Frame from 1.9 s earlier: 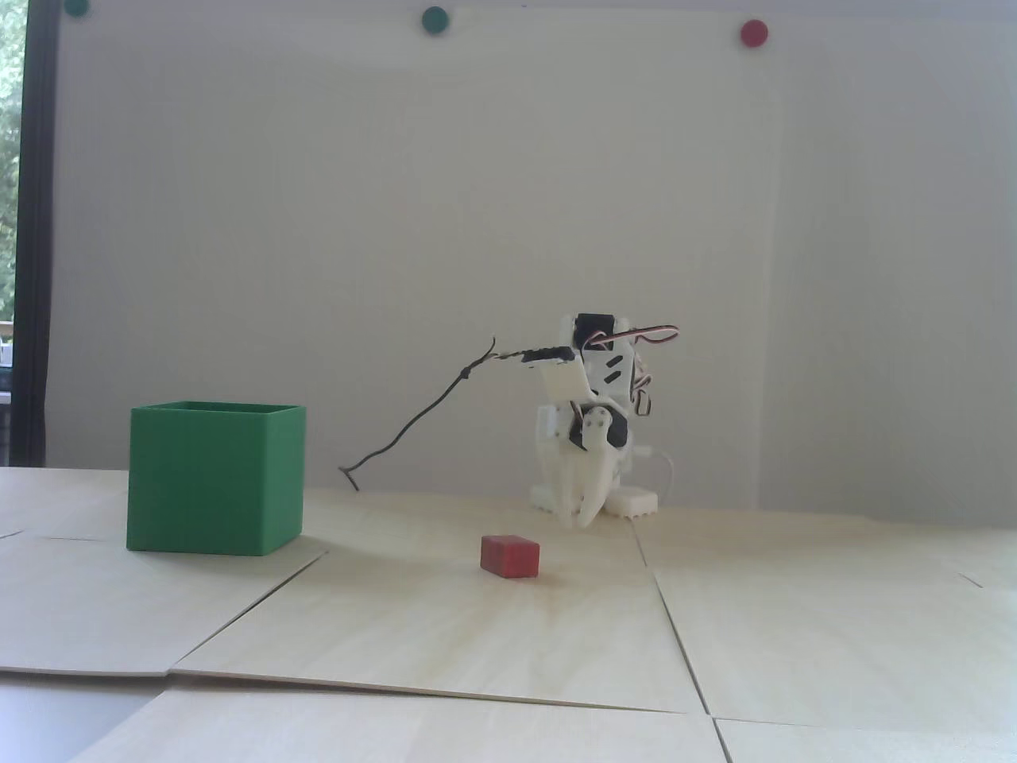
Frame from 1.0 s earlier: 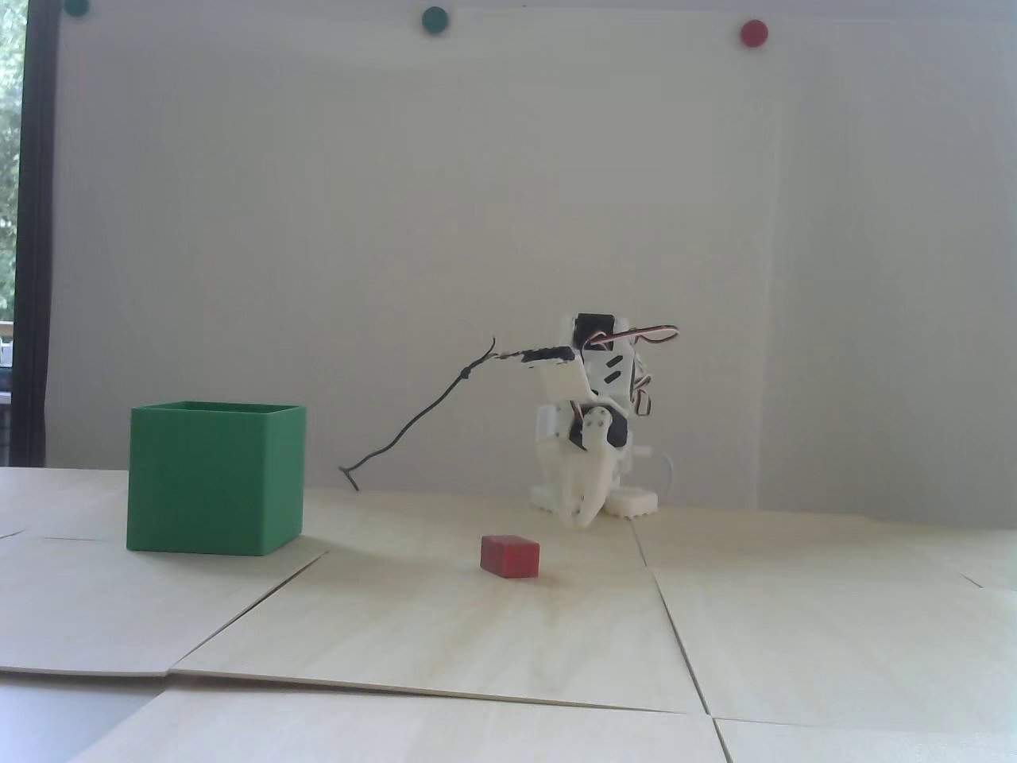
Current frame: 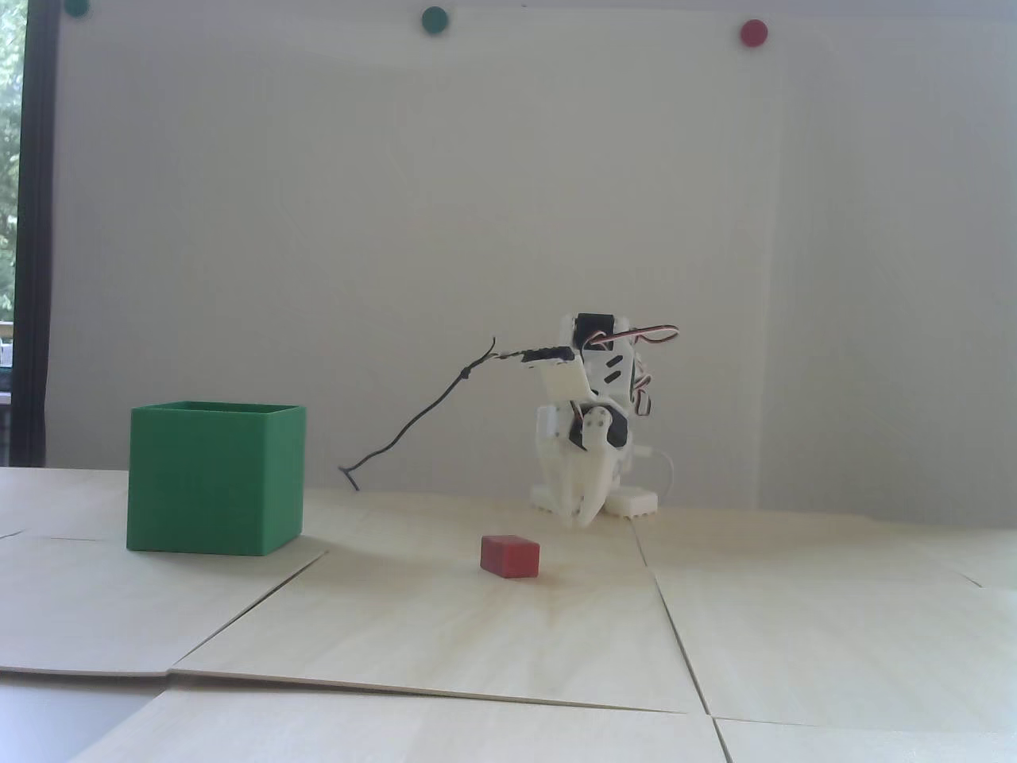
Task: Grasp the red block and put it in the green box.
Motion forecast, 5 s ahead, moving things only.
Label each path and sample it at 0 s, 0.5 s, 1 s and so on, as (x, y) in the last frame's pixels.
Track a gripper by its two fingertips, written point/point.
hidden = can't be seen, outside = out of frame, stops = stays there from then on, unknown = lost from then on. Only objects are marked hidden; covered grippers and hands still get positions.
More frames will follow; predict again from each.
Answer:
gripper: (573, 515)/(573, 515) (573, 515)/(573, 515) (591, 509)/(591, 509) (596, 475)/(610, 474) (562, 487)/(577, 486) (535, 493)/(551, 492) (536, 479)/(551, 479) (509, 514)/(523, 514) (499, 514)/(511, 514) (506, 515)/(518, 514) (491, 514)/(510, 512)

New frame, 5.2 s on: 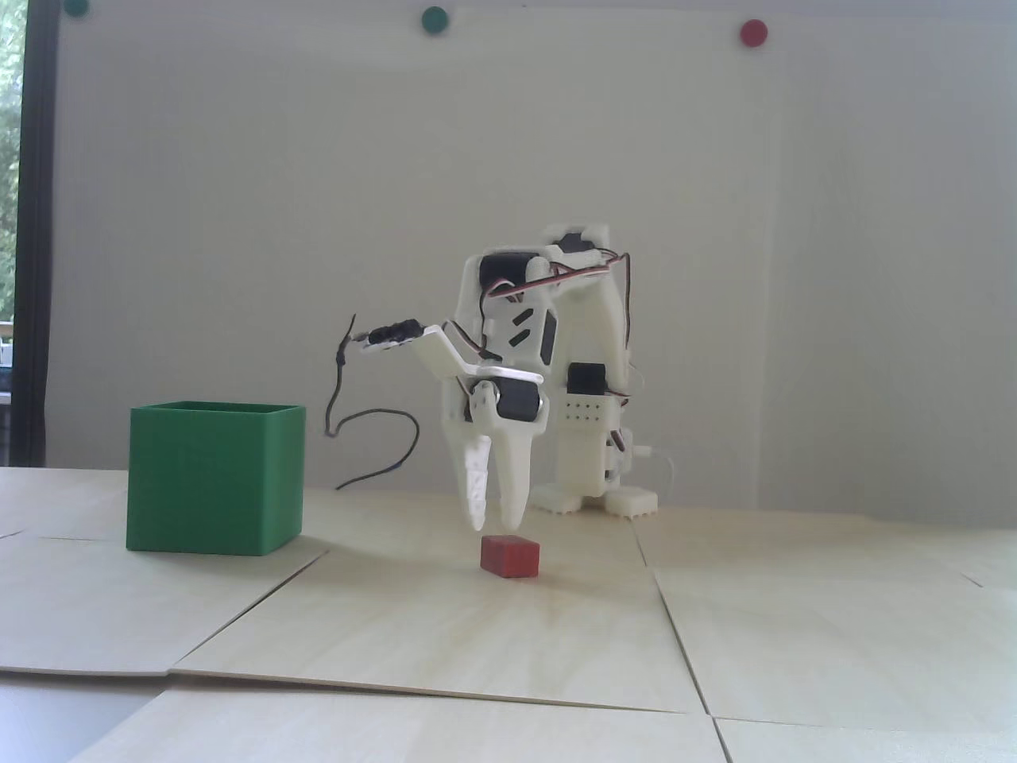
red block: (510, 556) (510, 556) (510, 556) (510, 556) (510, 556) (510, 556) (510, 556) (510, 556) (509, 556) (492, 544) (435, 493)
gripper: (483, 527)/(501, 527) (480, 529)/(505, 529) (456, 515)/(481, 514) (456, 508)/(482, 506) (477, 511)/(505, 509) (483, 511)/(511, 509) (485, 553)/(513, 554) (486, 565)/(514, 567) (486, 569)/(511, 571) (488, 568)/(507, 569) (427, 453)/(444, 449)

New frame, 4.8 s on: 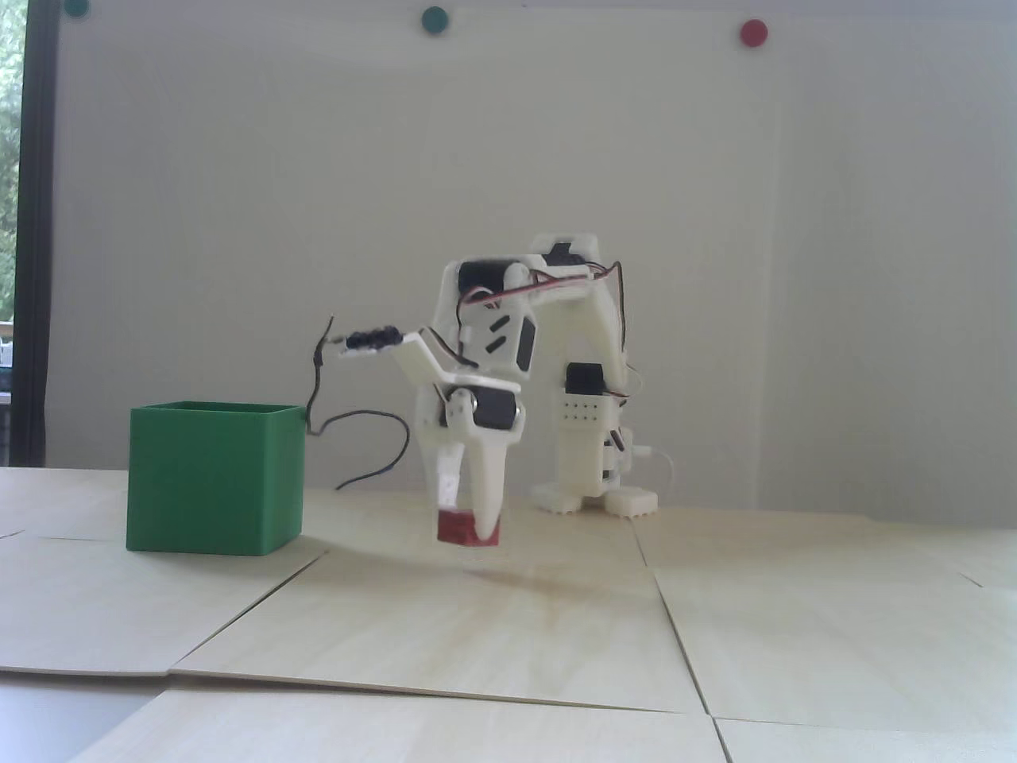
red block: (469, 528) (384, 441) (322, 388) (295, 381) (265, 377) hidden hidden hidden hidden hidden hidden
gripper: (459, 533)/(477, 533) (376, 403)/(388, 398) (318, 391)/(325, 385) (281, 381)/(286, 374) (252, 372)/(254, 365) (237, 363)/(238, 355) (236, 363)/(237, 353) (251, 364)/(255, 353) (387, 288)/(387, 287) (491, 368)/(491, 368) (566, 480)/(567, 480)

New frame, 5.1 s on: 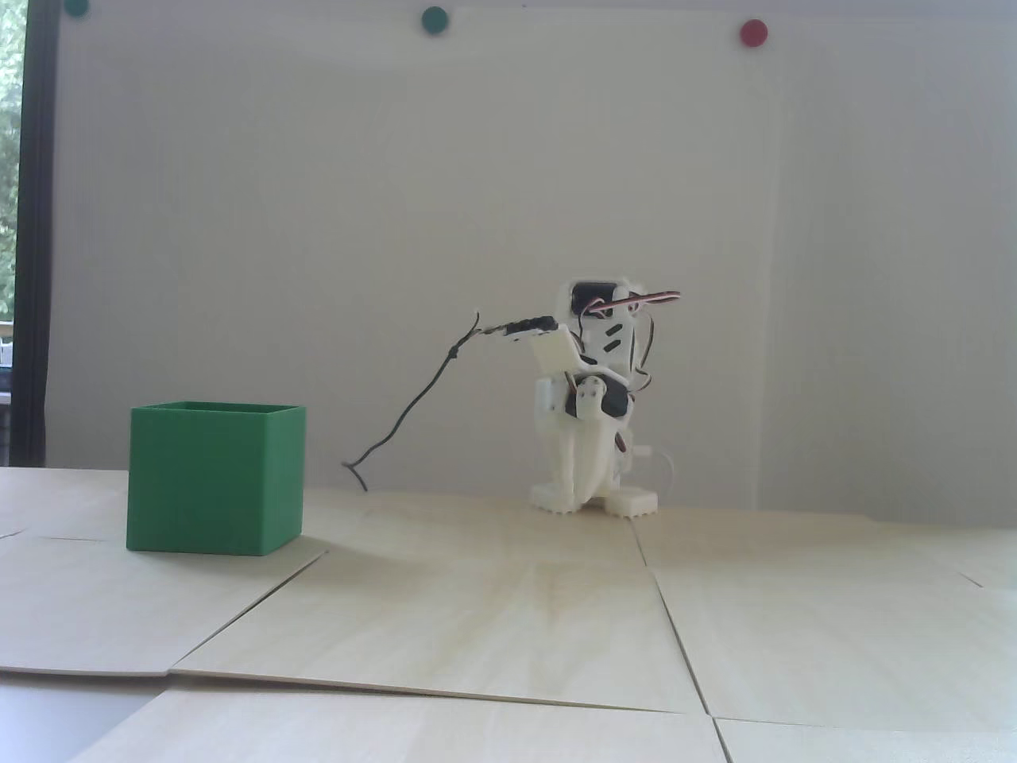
gripper: (572, 488)/(572, 488) (574, 515)/(575, 515) (576, 518)/(576, 518) stops

